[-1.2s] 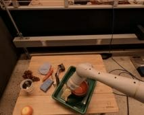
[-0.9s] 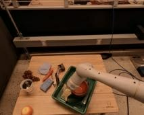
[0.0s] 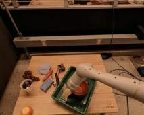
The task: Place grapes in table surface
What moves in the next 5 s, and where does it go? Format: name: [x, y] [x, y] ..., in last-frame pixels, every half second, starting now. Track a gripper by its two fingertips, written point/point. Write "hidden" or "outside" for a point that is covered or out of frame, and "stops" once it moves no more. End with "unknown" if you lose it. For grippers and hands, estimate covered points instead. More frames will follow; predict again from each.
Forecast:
robot's right gripper: [65, 90]/[63, 98] [65, 91]/[63, 98] [65, 89]/[63, 97] [58, 77]/[56, 85] [45, 62]/[41, 70] [33, 61]/[29, 69] [29, 64]/[27, 70] [33, 62]/[28, 73] [33, 64]/[28, 75] [32, 66]/[27, 76] [30, 69]/[25, 79]

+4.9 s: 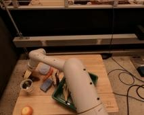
bunch of dark red grapes: [30, 76] [30, 75] [32, 72] [41, 67] [50, 65] [62, 69] [59, 82] [41, 98] [39, 102] [40, 102] [41, 103]
robot's right gripper: [31, 68]/[25, 78] [29, 72]/[27, 77] [31, 70]/[31, 71] [37, 63]/[37, 63] [51, 61]/[51, 62] [62, 67]/[62, 68] [57, 80]/[57, 81] [40, 96]/[40, 98] [38, 100]/[38, 102] [38, 97]/[39, 103] [39, 93]/[41, 109]

